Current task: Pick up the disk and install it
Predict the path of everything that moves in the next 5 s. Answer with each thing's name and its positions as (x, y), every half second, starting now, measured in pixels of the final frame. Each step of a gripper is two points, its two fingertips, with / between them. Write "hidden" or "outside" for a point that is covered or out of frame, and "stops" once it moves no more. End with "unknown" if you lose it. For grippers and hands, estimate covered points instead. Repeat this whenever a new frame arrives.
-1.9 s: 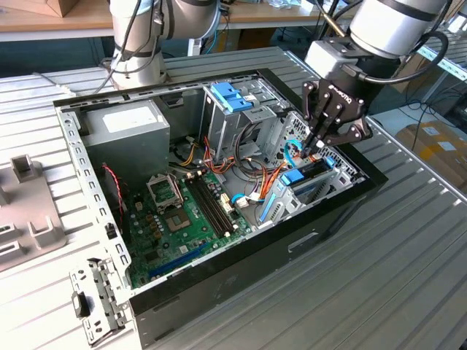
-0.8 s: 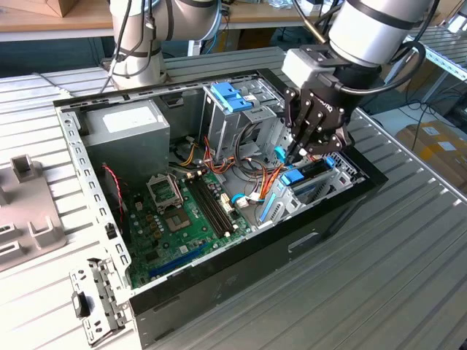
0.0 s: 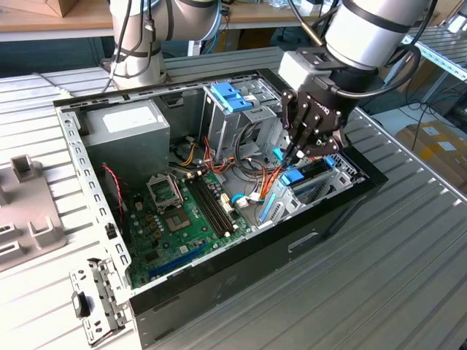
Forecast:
gripper: (291, 158)/(294, 160) (290, 158)/(293, 160) (291, 160)/(293, 163) (291, 163)/(293, 166) (291, 165)/(293, 167) (292, 166)/(294, 169) (292, 169)/(294, 171) (293, 171)/(295, 174) (293, 173)/(295, 175) (293, 173)/(295, 176) (293, 167)/(295, 170)

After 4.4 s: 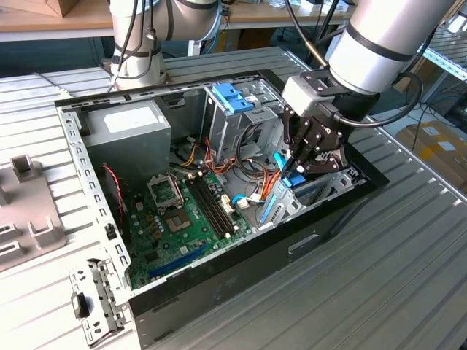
blue SATA cable: (280, 159) (282, 157) (283, 155) (285, 154) (286, 152) (288, 152) (290, 152) stops
gripper: (293, 173)/(295, 176) (293, 168)/(295, 171) (293, 160)/(295, 163) (296, 156)/(298, 159) (300, 154)/(302, 157) (305, 154)/(307, 157) (308, 154)/(310, 157) (311, 156)/(313, 158) (314, 156)/(316, 159) stops

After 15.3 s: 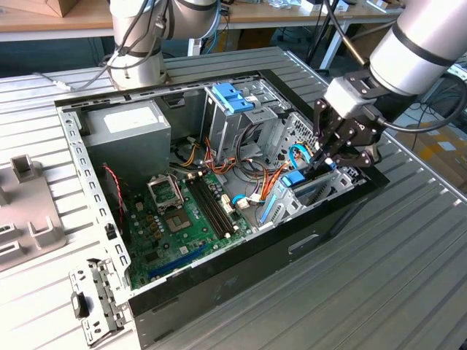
gripper: (319, 161)/(321, 164) (320, 160)/(322, 163) (320, 160)/(322, 163) (319, 160)/(321, 162) (319, 161)/(321, 164) (318, 162)/(320, 164) (318, 162)/(320, 165) (318, 163)/(320, 165) (314, 158)/(323, 170) (317, 152)/(327, 164) (317, 150)/(323, 158)

